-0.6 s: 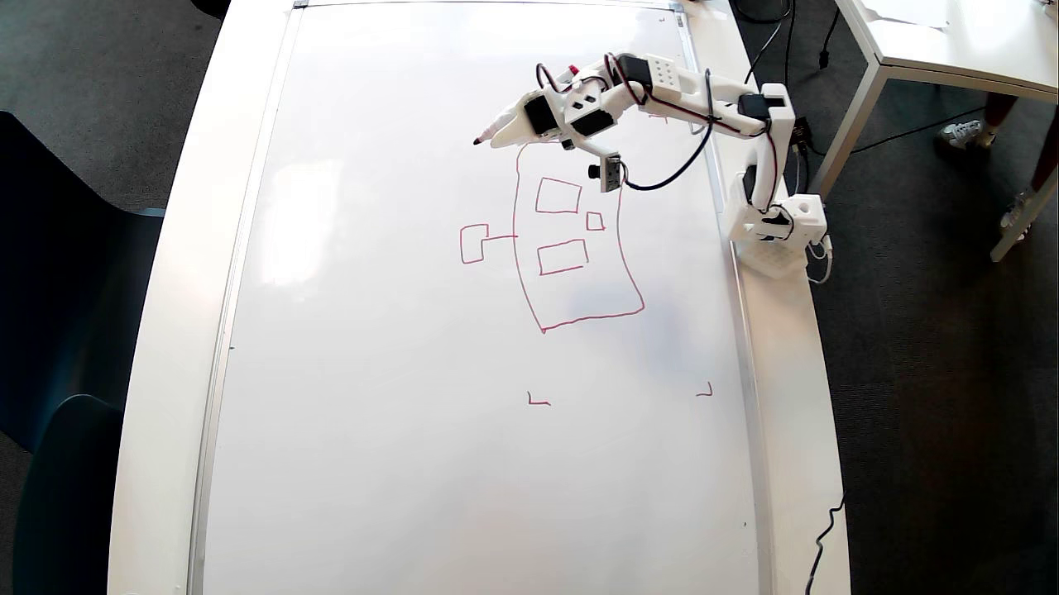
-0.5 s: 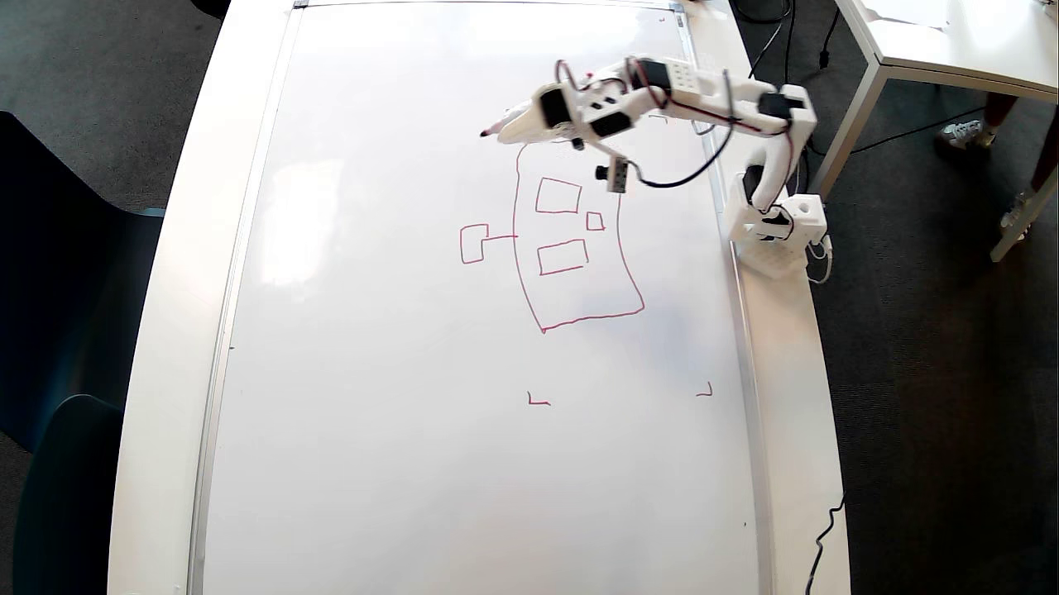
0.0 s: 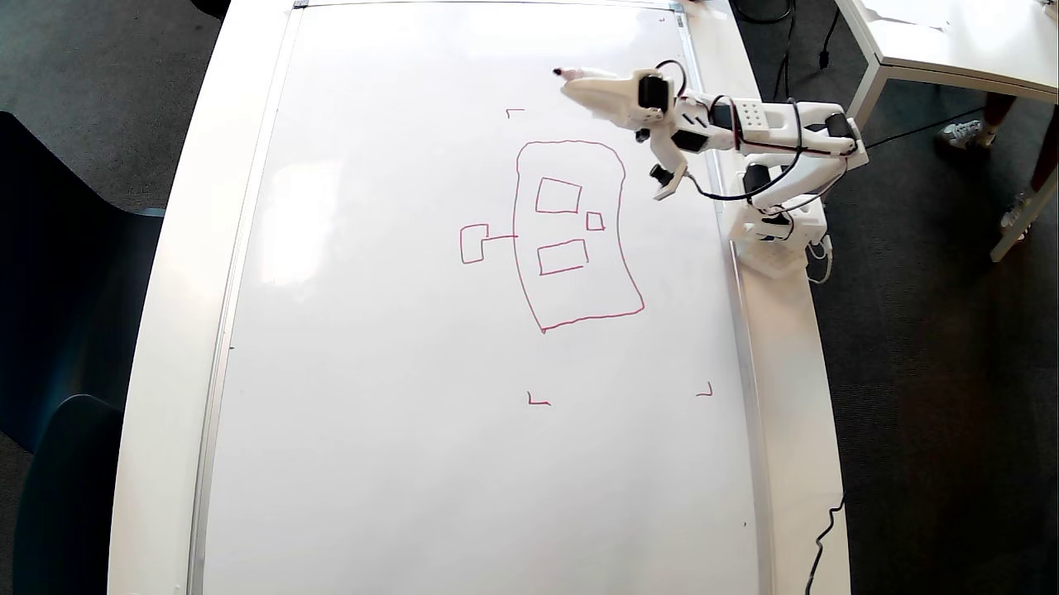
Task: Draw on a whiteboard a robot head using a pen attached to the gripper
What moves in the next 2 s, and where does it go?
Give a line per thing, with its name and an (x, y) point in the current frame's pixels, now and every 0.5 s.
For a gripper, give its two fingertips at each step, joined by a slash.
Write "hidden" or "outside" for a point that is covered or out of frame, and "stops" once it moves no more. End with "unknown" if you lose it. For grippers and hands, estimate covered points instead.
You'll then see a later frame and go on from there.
red whiteboard marker: (601, 79) (675, 56) (726, 55) (763, 61) (796, 69)
gripper: (560, 89)/(560, 89) (670, 36)/(670, 36) (739, 30)/(739, 30) (825, 50)/(825, 50) (855, 67)/(855, 67)

